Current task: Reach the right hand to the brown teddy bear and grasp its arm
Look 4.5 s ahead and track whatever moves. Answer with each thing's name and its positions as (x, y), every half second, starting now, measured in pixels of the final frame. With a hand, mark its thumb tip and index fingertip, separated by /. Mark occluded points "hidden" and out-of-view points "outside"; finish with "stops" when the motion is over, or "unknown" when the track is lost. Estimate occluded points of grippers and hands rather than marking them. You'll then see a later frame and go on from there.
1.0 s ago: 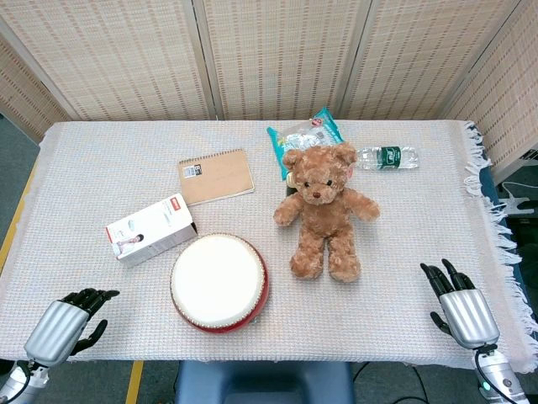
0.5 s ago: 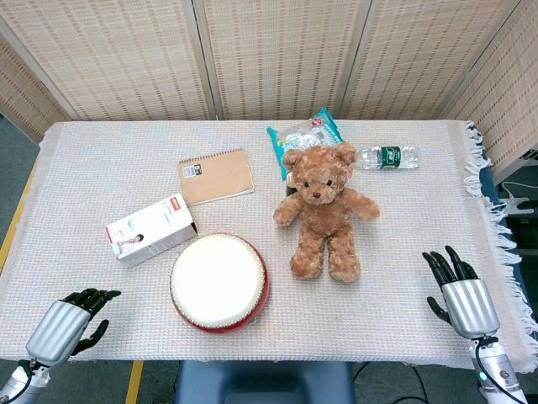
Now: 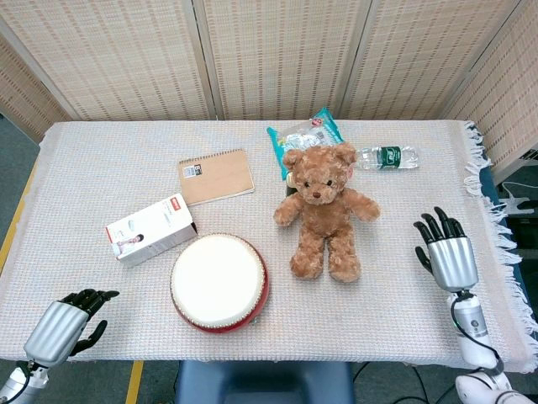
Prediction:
right robot hand: (418, 247)/(414, 224) (380, 224)/(376, 201) (370, 221)/(365, 198) (372, 216)/(367, 195) (374, 216)/(371, 194) (375, 217)/(372, 196) (376, 217)/(373, 196) (377, 216)/(374, 195) (377, 219)/(374, 198) (387, 233)/(386, 192)

